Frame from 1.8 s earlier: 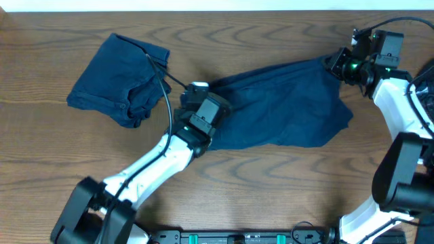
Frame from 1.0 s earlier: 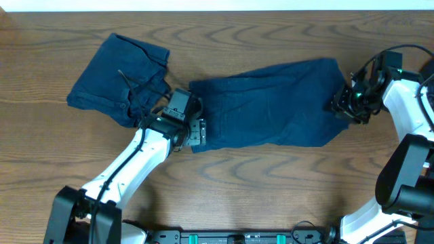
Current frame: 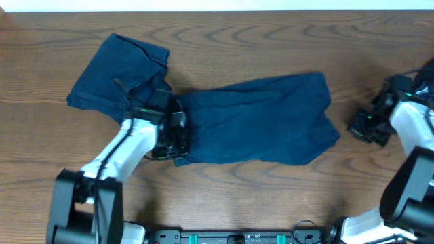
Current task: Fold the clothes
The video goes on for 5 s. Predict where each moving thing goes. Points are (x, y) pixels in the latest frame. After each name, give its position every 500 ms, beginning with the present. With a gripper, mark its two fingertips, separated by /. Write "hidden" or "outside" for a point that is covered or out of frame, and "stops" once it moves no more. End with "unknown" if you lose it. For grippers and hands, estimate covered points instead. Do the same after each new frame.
navy blue shorts: (260, 122) (254, 125) (249, 128) (249, 128) (249, 129) (247, 131) (251, 128) (249, 130) (248, 131) (250, 131) (258, 132)
robot's left gripper: (187, 153)/(188, 153) (175, 153)/(175, 153) (174, 149)/(175, 149) (172, 150)/(172, 150) (171, 150)/(172, 150) (171, 149)/(171, 149) (174, 150)/(175, 150) (159, 158)/(179, 159) (165, 113)/(184, 114) (172, 121)/(173, 121) (162, 121)/(162, 121)
robot's right gripper: (356, 136)/(356, 136) (318, 120)/(333, 127) (313, 146)/(319, 148) (337, 144)/(337, 144) (311, 135)/(326, 140) (307, 148)/(307, 148) (330, 146)/(330, 146) (333, 137)/(339, 140) (327, 106)/(337, 109) (314, 116)/(316, 116) (330, 123)/(330, 123)

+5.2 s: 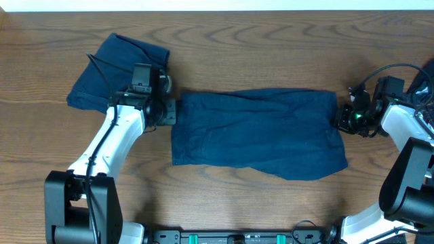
robot's left gripper: (167, 112)/(178, 113) (180, 101)/(195, 102) (182, 101)/(183, 101) (170, 100)/(174, 100) (179, 117)/(183, 117) (198, 120)/(200, 120) (230, 140)/(231, 140) (199, 158)/(201, 158) (187, 119)/(189, 119) (235, 122)/(236, 123) (217, 125)/(218, 125)
robot's right gripper: (332, 122)/(332, 122) (331, 123)/(331, 123) (331, 124)/(331, 124) (325, 119)/(333, 123) (324, 107)/(324, 107) (310, 114)/(310, 114) (275, 143)/(275, 143) (306, 155)/(306, 155) (315, 130)/(315, 130) (278, 121)/(278, 121) (290, 118)/(290, 118)

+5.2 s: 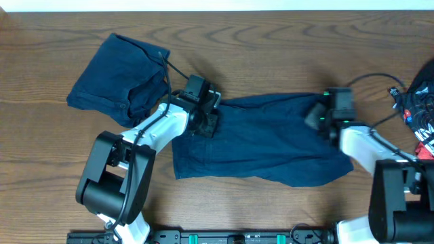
navy blue shorts: (262, 140) (260, 139) (260, 139) (259, 138) (258, 138) (252, 140) (220, 137) (223, 132) (219, 131) (216, 134) (228, 139)
robot's left gripper: (211, 127)/(212, 128) (185, 115)/(198, 118) (162, 133)/(183, 133) (163, 146)/(182, 140) (172, 142)/(188, 136) (187, 147)/(188, 147) (157, 124)/(157, 124) (178, 120)/(179, 120) (168, 118)/(169, 119) (171, 113)/(171, 113) (213, 113)/(213, 114)
robot's right gripper: (317, 118)/(317, 118) (333, 129)/(338, 133) (287, 142)/(288, 142) (284, 154)/(284, 154) (284, 153)/(284, 153) (283, 153)/(283, 153) (289, 147)/(289, 147) (293, 136)/(293, 136) (282, 153)/(282, 153) (269, 181)/(269, 181) (267, 183)/(267, 183)

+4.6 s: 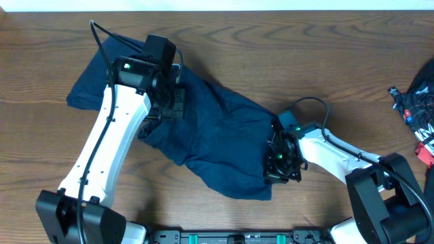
navy blue shorts: (215, 134) (231, 140) (240, 145) (245, 146) (252, 149) (256, 150) (254, 148) (263, 146) (285, 143) (289, 142) (290, 142)
robot's left gripper: (176, 111)/(177, 111) (223, 117)/(224, 117) (244, 135)/(251, 136) (260, 142)/(261, 142) (261, 146)/(275, 149) (253, 149)/(269, 153) (213, 128)/(235, 130) (214, 144)/(236, 150) (213, 155)/(234, 161) (220, 146)/(240, 152) (221, 145)/(242, 151)
robot's right gripper: (267, 183)/(267, 183) (267, 183)/(267, 183) (267, 183)/(267, 183) (267, 183)/(267, 183) (268, 183)/(268, 183) (303, 165)/(306, 166) (282, 150)/(292, 153) (303, 135)/(303, 135) (320, 138)/(325, 140) (303, 173)/(314, 178) (293, 186)/(293, 186)

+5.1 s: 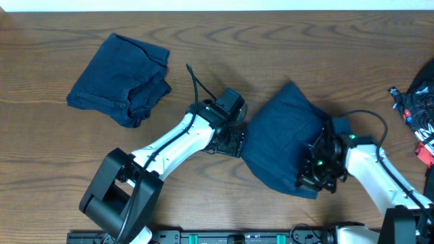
navy blue shorts: (290, 142) (298, 139) (304, 140) (303, 141) (297, 140) (297, 143) (297, 145) (296, 149) (285, 155) (275, 160) (267, 164)
robot's left gripper: (221, 145)/(242, 151) (225, 147)/(247, 154) (256, 150)/(276, 159) (247, 171)/(252, 173) (234, 145)/(247, 148) (263, 152)/(268, 155) (250, 158)/(264, 165) (256, 157)/(257, 157) (257, 162)/(257, 162) (234, 145)/(240, 147) (241, 168)/(242, 168)
robot's right gripper: (297, 185)/(297, 185) (323, 168)/(323, 168) (324, 180)/(324, 180) (324, 180)/(324, 180) (310, 161)/(320, 164) (308, 112)/(310, 113) (292, 116)/(292, 116) (295, 129)/(296, 129) (313, 130)/(313, 130) (305, 154)/(305, 154) (285, 151)/(285, 151)

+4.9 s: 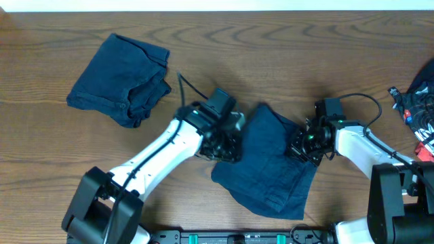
navy blue shorts: (267, 165) (268, 160) (268, 158) (269, 157) (273, 154) (280, 148) (281, 149) (285, 150) (265, 126) (203, 79) (128, 58)
robot's left gripper: (237, 158)/(243, 159) (235, 174)/(236, 174) (221, 118)/(225, 117) (207, 155)/(217, 153) (200, 166)/(223, 162) (227, 156)/(251, 155) (240, 158)/(261, 157) (258, 157)/(260, 157) (258, 144)/(258, 144) (187, 46)/(187, 46) (128, 40)/(129, 40)
robot's right gripper: (286, 153)/(286, 153) (284, 150)/(284, 150) (278, 139)/(278, 139) (279, 124)/(281, 124) (291, 125)/(291, 125) (302, 128)/(302, 128) (302, 129)/(302, 129) (302, 130)/(302, 130) (311, 129)/(311, 129) (320, 134)/(320, 134) (316, 135)/(316, 135)

